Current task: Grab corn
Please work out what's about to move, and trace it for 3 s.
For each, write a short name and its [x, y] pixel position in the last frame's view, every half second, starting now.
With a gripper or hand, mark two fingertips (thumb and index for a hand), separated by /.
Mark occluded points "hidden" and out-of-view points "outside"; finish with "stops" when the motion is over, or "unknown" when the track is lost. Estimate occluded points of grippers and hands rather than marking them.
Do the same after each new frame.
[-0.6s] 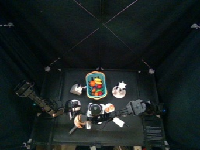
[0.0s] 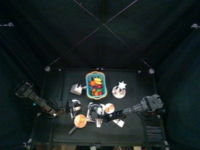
human hand: outside outside [70, 142]/[75, 139] [76, 140]/[80, 136] [79, 139]/[83, 135] stops
robot's left gripper: [83, 104]/[84, 110] [85, 91]/[87, 98] [88, 78]/[90, 84] [98, 76]/[98, 82] [101, 77]/[100, 84] [101, 78]/[100, 85] [101, 80]/[100, 86]
robot's right gripper: [91, 123]/[91, 115] [101, 114]/[104, 106] [108, 102]/[111, 96] [111, 100]/[115, 95] stops

